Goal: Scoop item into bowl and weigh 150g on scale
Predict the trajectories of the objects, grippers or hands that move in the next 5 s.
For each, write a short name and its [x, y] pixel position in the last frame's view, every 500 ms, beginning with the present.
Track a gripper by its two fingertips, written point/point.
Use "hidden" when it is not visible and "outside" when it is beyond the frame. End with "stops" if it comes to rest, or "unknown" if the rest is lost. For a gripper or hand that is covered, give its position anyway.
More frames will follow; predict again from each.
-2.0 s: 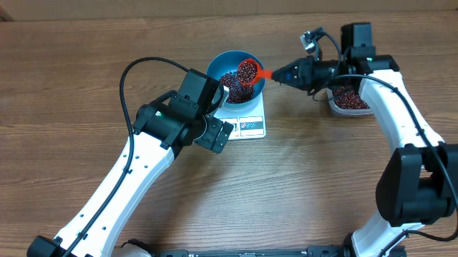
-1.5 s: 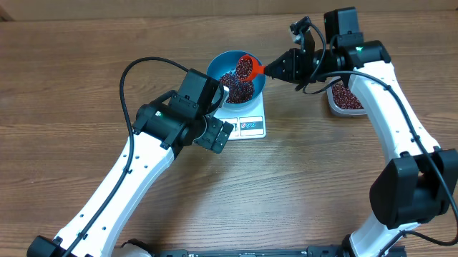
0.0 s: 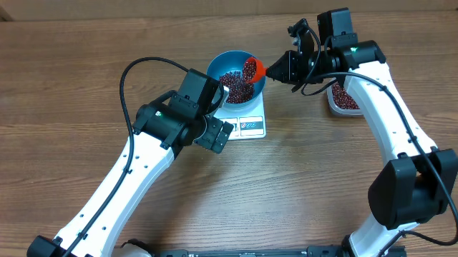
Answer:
red measuring scoop: [254, 70] [248, 74] [245, 76] stops
robot's right gripper: [269, 73]/[269, 73] [258, 79]/[258, 79] stops

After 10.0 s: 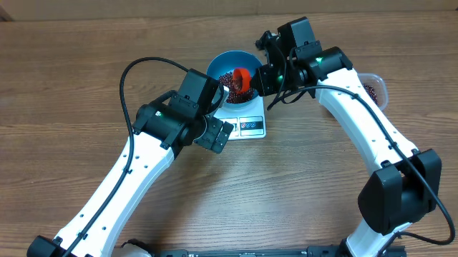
red measuring scoop: [242, 81] [240, 79] [242, 80] [245, 71] [245, 72] [245, 73] [245, 74] [243, 75] [243, 73] stops

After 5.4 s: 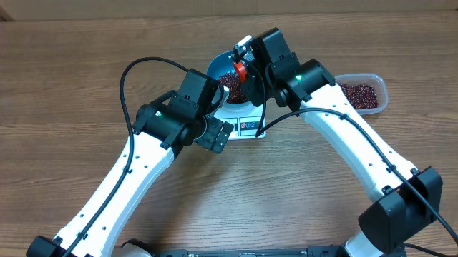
red measuring scoop: [241, 71] [241, 70] [241, 69] hidden hidden hidden hidden [356, 101] [350, 99] [346, 97] [345, 95]
robot's right gripper: [252, 80]/[252, 80] [253, 82]/[253, 82] [250, 83]/[250, 83] [292, 58]/[292, 58] [371, 65]/[371, 65] [369, 88]/[369, 88] [364, 92]/[364, 92] [353, 101]/[353, 101] [343, 98]/[343, 98] [349, 95]/[349, 95] [346, 98]/[346, 98]

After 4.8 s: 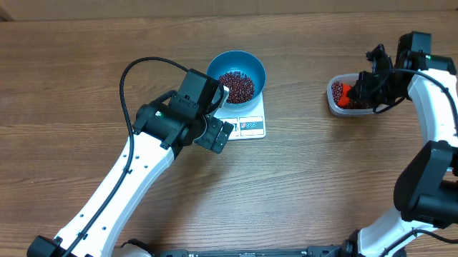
red measuring scoop: [345, 95] [344, 95] [346, 96] [348, 96] [360, 98] [358, 94] [339, 88] [320, 82] [291, 79] [257, 79] [246, 76]
robot's right gripper: [349, 96]/[349, 96] [349, 98]/[349, 98] [355, 99]/[355, 99] [361, 100]/[361, 100] [376, 103]/[376, 103] [376, 100]/[376, 100] [374, 97]/[374, 97] [355, 89]/[355, 89] [304, 71]/[304, 71] [271, 79]/[271, 79] [262, 77]/[262, 77]

